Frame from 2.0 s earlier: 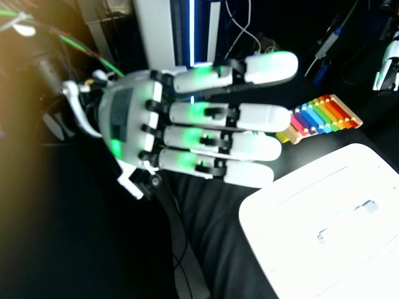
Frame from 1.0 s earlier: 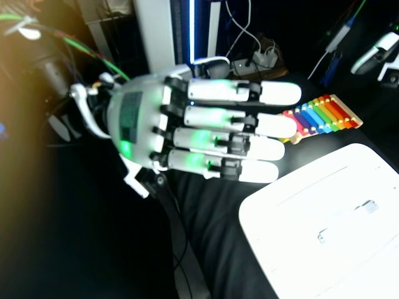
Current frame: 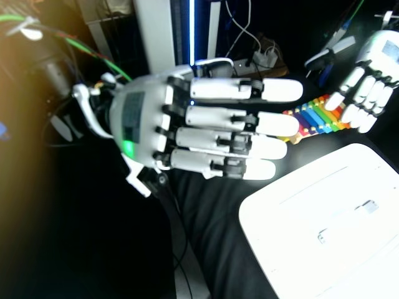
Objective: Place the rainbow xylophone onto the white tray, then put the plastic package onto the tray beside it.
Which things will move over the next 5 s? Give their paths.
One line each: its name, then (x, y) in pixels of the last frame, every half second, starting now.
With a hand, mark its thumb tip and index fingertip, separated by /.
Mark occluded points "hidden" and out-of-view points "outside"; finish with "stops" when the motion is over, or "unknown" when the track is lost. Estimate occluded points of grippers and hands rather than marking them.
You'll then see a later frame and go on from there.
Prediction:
rainbow xylophone: (321, 118) (321, 118) (321, 118) (321, 118) (321, 118) (320, 118) (319, 119) (320, 119) (327, 117) (340, 113) (356, 133)
yellow cube: (284, 135) (284, 135) (284, 135) (284, 135) (284, 135) hidden (283, 127) stops
left robot hand: (233, 65)/(302, 90) (234, 68)/(304, 90) (235, 74)/(302, 91) (235, 73)/(304, 85) (235, 73)/(306, 82) (234, 78)/(305, 80) (233, 78)/(304, 79) (233, 78)/(304, 78) (233, 79)/(304, 78) (235, 82)/(304, 79) (237, 85)/(305, 80)
right robot hand: (306, 65)/(327, 108) (297, 67)/(318, 123) (290, 76)/(303, 133) (292, 82)/(303, 136) (293, 88)/(304, 140) (292, 98)/(299, 140) (292, 101)/(296, 141) (292, 102)/(297, 141) (299, 99)/(305, 139) (313, 93)/(323, 134) (328, 112)/(346, 155)

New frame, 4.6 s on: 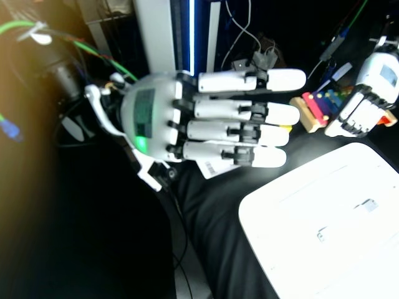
rainbow xylophone: (343, 112) (359, 138) (375, 163) (391, 189) (393, 201) (384, 203) (382, 204) (378, 205) (375, 205) (369, 199) (369, 199)
left robot hand: (236, 82)/(304, 79) (238, 85)/(305, 80) (240, 88)/(305, 80) (242, 92)/(305, 81) (242, 92)/(306, 77) (243, 92)/(307, 73) (243, 91)/(306, 69) (243, 91)/(307, 71) (244, 90)/(307, 72) (242, 88)/(307, 63) (235, 80)/(313, 48)
right robot hand: (316, 92)/(327, 133) (330, 117)/(351, 161) (345, 143)/(375, 188) (359, 169)/(398, 215) (360, 183)/(398, 236) (349, 189)/(394, 245) (347, 191)/(391, 246) (345, 191)/(386, 245) (343, 191)/(382, 244) (335, 178)/(387, 243) (349, 150)/(398, 209)

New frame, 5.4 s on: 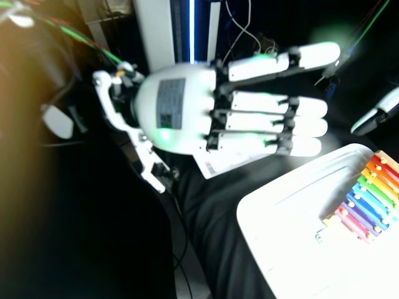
left robot hand: (234, 78)/(339, 52) (223, 91)/(309, 91) (226, 94)/(301, 107) (221, 104)/(286, 124) (216, 110)/(275, 136) (210, 110)/(265, 142) (205, 110)/(255, 143) (201, 114)/(252, 148) (200, 116)/(251, 152) (200, 126)/(253, 156) (205, 139)/(252, 164)
right robot hand: (352, 131)/(398, 187) (343, 125)/(398, 179) (348, 123)/(398, 178) (342, 124)/(398, 178) (338, 125)/(398, 177) (335, 124)/(396, 177) (332, 122)/(390, 175) (330, 122)/(386, 175) (329, 121)/(383, 174) (327, 121)/(379, 174) (326, 120)/(377, 174)

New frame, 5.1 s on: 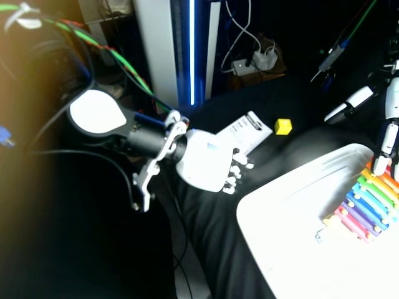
white plastic package: (232, 143) (231, 140) (231, 138) (238, 140) (245, 143) (252, 147) (262, 161) (282, 173) (302, 178) (304, 183) (297, 189)
left robot hand: (207, 141)/(252, 166) (209, 143)/(243, 167) (211, 141)/(241, 164) (215, 142)/(248, 167) (219, 143)/(254, 170) (224, 146)/(261, 175) (233, 158)/(275, 190) (251, 169)/(299, 208) (268, 175)/(320, 213) (271, 178)/(324, 219) (267, 181)/(319, 223)
right robot hand: (325, 120)/(377, 174) (325, 122)/(375, 174) (325, 122)/(376, 174) (325, 123)/(374, 175) (325, 124)/(371, 175) (325, 125)/(370, 175) (325, 125)/(369, 176) (325, 125)/(370, 176) (330, 126)/(380, 176) (335, 125)/(391, 175) (334, 125)/(390, 174)

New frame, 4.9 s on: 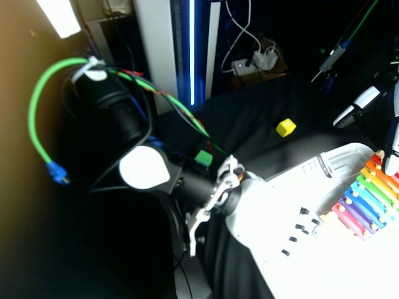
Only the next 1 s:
white plastic package: (297, 189) (299, 189) (305, 191)
left robot hand: (266, 182)/(319, 223) (269, 178)/(321, 221) (259, 163)/(340, 221)

